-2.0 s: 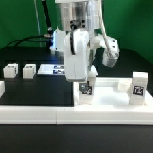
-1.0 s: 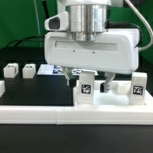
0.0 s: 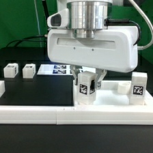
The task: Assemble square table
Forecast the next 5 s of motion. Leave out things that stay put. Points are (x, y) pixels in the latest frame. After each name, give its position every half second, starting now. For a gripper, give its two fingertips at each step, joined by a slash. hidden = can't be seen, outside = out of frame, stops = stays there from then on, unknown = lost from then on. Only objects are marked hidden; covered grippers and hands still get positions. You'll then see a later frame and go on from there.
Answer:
white tagged table leg: (87, 89) (87, 89) (87, 89) (87, 89) (87, 89) (87, 89) (86, 89) (86, 89) (86, 89) (84, 89) (83, 89)
gripper: (82, 86)/(92, 89) (86, 86)/(88, 89) (90, 86)/(85, 90) (92, 87)/(84, 90) (97, 82)/(93, 89) (82, 82)/(97, 88) (80, 84)/(94, 88) (84, 85)/(90, 88) (89, 84)/(85, 89) (88, 84)/(82, 88) (95, 76)/(84, 85)

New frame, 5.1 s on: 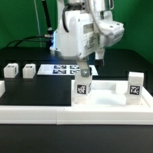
gripper: (97, 71)/(86, 79) (101, 65)/(91, 72) (101, 66)/(91, 73) (100, 66)/(91, 74) (87, 63)/(91, 67) (77, 66)/(96, 68) (70, 71)/(97, 72) (64, 76)/(92, 75) (58, 95)/(85, 96) (59, 97)/(81, 98) (68, 98)/(71, 98)

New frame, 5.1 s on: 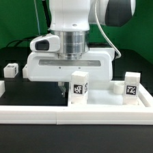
white square tabletop: (103, 99) (103, 99) (96, 96) (92, 94) (85, 91) (77, 88) (75, 88) (73, 90) (81, 90) (80, 91) (79, 92)
white tagged table leg: (80, 89) (80, 89) (78, 88) (89, 86) (93, 84) (94, 80) (100, 78) hidden hidden hidden hidden
white tagged table leg: (131, 90) (131, 90) (126, 85) (125, 80) (117, 75) (106, 71) (97, 69) hidden (83, 68) (75, 67) (66, 66)
gripper: (68, 97)/(71, 98) (68, 97)/(71, 98) (63, 97)/(65, 97) (64, 98)/(66, 98) (63, 99)/(65, 98) (61, 99)/(62, 98) (70, 101)/(70, 100) (77, 102)/(76, 101) (104, 102)/(102, 101) (108, 104)/(106, 103) (106, 103)/(104, 103)

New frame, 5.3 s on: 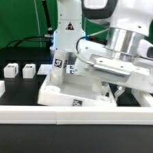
white square tabletop: (78, 92) (86, 91) (92, 91) (96, 92) (98, 92) (96, 93) (95, 94) (93, 95) (90, 95) stops
white tagged table leg: (99, 75) (106, 75) (112, 74) (116, 75) (118, 75) (117, 75) (116, 75) (115, 75) (114, 74) stops
white tagged table leg: (60, 65) (67, 64) (73, 63) (76, 64) (79, 66) (77, 68) (75, 70) (73, 72) stops
gripper: (110, 102)/(107, 101) (123, 101)/(121, 100) (124, 101)/(121, 100) (130, 103)/(127, 102) (130, 103)/(127, 103) (128, 105)/(109, 99) (128, 106)/(102, 97) (128, 106)/(102, 97) (109, 71)/(82, 58) (69, 66)/(49, 53) (58, 61)/(47, 52)

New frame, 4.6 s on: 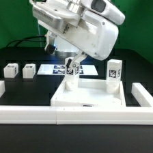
gripper: (69, 66)/(50, 53) (48, 57)/(42, 49) (26, 58)/(33, 52) (16, 59)/(33, 57) (8, 61)/(32, 61) (8, 61)/(32, 61) (15, 62)/(37, 63) (14, 64)/(36, 64) (18, 68)/(39, 69) (22, 69)/(38, 69) (25, 69)/(35, 69)

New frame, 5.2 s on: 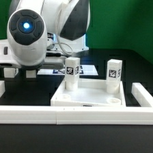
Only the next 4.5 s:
white tagged table leg: (31, 71) (32, 60) (32, 50) (33, 46) (41, 48) (78, 50) (90, 50) (102, 55) (111, 62) (116, 71)
gripper: (25, 69)/(35, 69) (22, 53)/(32, 53) (22, 49)/(32, 49) (30, 38)/(42, 39) (28, 40)/(40, 41) (77, 40)/(90, 41) (84, 38)/(97, 39) (81, 47)/(94, 47) (106, 46)/(120, 46) (109, 59)/(122, 59)

